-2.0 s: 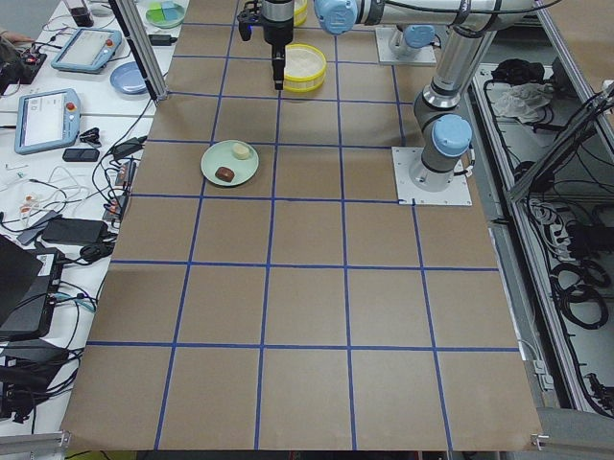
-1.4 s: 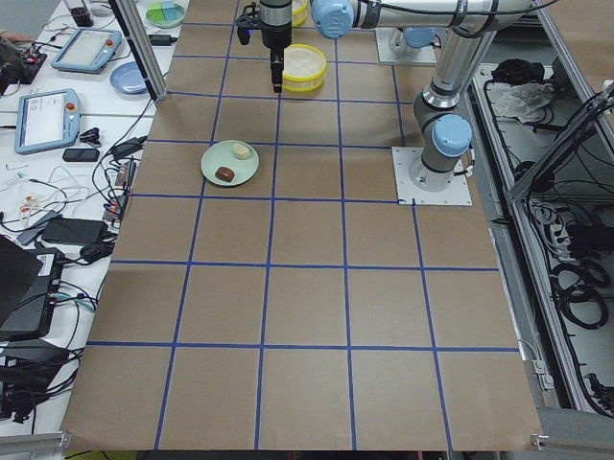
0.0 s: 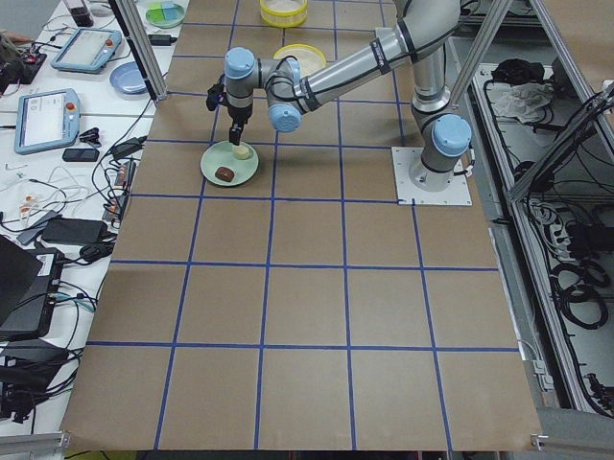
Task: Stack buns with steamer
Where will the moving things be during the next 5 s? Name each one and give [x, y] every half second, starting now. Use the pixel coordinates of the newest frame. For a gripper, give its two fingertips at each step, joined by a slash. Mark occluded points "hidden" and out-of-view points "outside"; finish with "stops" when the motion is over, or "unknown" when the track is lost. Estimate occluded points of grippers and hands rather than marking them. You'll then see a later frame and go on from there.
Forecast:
white bun: [241, 150] [241, 150] [241, 150] [241, 150] [241, 150] [234, 147] [249, 100] [268, 55] [288, 61] [300, 67] [299, 70]
robot's left gripper: [238, 143]/[245, 124] [241, 154]/[247, 135] [242, 155]/[247, 140] [240, 154]/[245, 142] [240, 155]/[243, 146] [233, 147]/[234, 146] [239, 101]/[239, 100] [272, 56]/[272, 55] [298, 61]/[298, 60] [302, 66]/[302, 62] [292, 68]/[292, 50]
robot's right gripper: outside outside outside outside outside outside outside outside outside outside [295, 5]/[296, 4]

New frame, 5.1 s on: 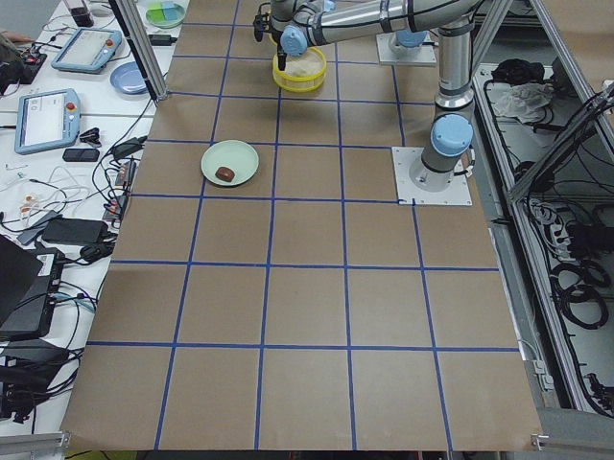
brown bun: [224, 174] [224, 174] [224, 174] [224, 174] [225, 174] [225, 172] [226, 141] [247, 103] [276, 66] [294, 46] [297, 52]
yellow steamer tier: [287, 12] [291, 27] [294, 42] [297, 51] [299, 52] stops
robot's left gripper: [280, 72]/[281, 52] [248, 107]/[252, 88] [235, 147]/[242, 129] [225, 166]/[233, 148] [223, 178]/[232, 160] [228, 177]/[231, 169] [228, 150]/[229, 147] [248, 82]/[248, 80] [287, 47]/[287, 44] [298, 53]/[298, 49] [301, 63]/[299, 47]
robot's right gripper: [298, 10]/[298, 9] [299, 26]/[300, 25] [299, 36]/[300, 34] [301, 37]/[301, 36] [302, 39]/[302, 38] [305, 40]/[305, 39] [295, 30]/[297, 21] outside outside outside outside

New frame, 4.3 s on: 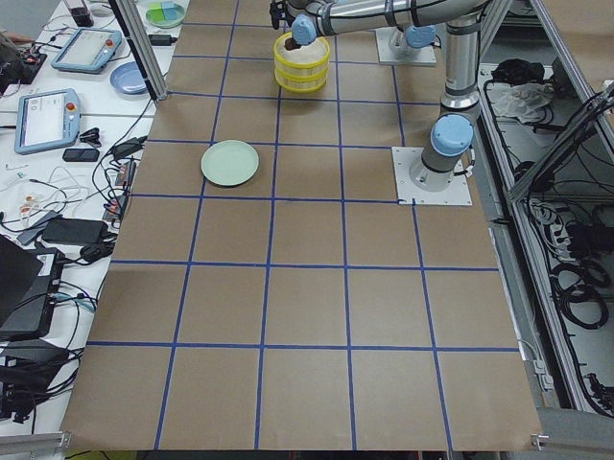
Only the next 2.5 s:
brown bun: [293, 44] [296, 50] [299, 55] stops
robot's left gripper: [296, 48]/[296, 46] [300, 58]/[299, 50] [291, 71]/[288, 53] [270, 85]/[269, 67] [267, 89]/[269, 71] [273, 87]/[277, 69]

